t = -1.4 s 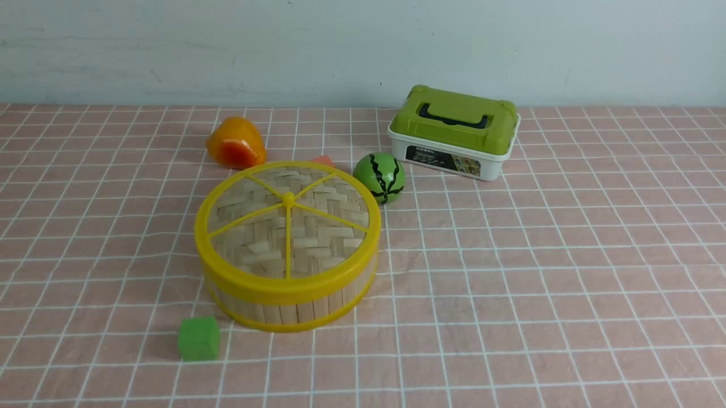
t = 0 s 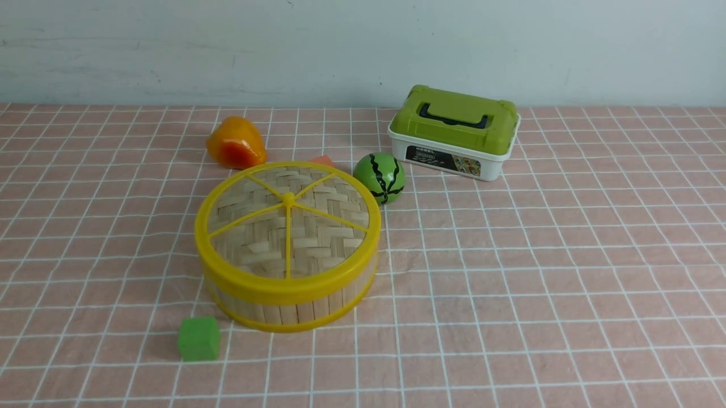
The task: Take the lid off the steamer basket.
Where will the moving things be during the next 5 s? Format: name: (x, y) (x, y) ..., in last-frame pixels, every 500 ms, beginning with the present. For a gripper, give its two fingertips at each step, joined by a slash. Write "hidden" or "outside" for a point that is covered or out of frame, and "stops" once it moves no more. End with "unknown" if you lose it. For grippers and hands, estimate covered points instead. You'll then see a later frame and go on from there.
yellow-rimmed woven steamer lid: (288, 229) (288, 229) (288, 229) (288, 229) (288, 229) (288, 229) (288, 229) (288, 229) (288, 229) (300, 149) (502, 88)
robot's right gripper: outside outside outside outside outside (468, 58)/(469, 57) (316, 150)/(326, 145) (276, 188)/(305, 174) (283, 201)/(294, 195) (293, 137)/(300, 133) (502, 12)/(512, 8)

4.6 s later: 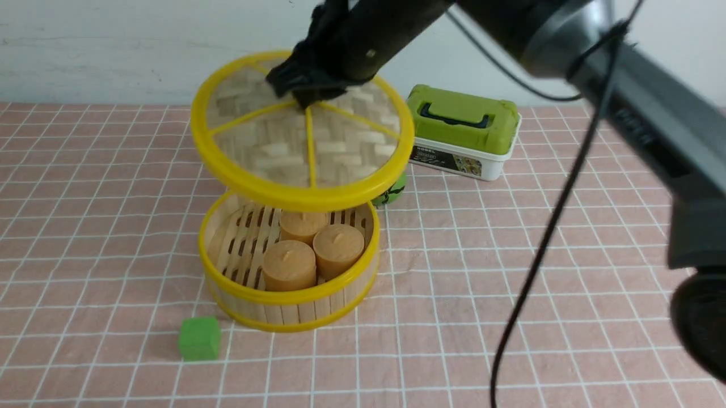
yellow-rimmed woven steamer lid: (303, 129) (551, 78) (558, 218) (531, 263) (525, 272) stops
robot's right gripper: (304, 92)/(312, 88) (547, 34)/(556, 30) (542, 203)/(549, 200) (522, 245)/(529, 243) (535, 180)/(560, 173) (720, 106)/(720, 106) outside outside outside outside outside

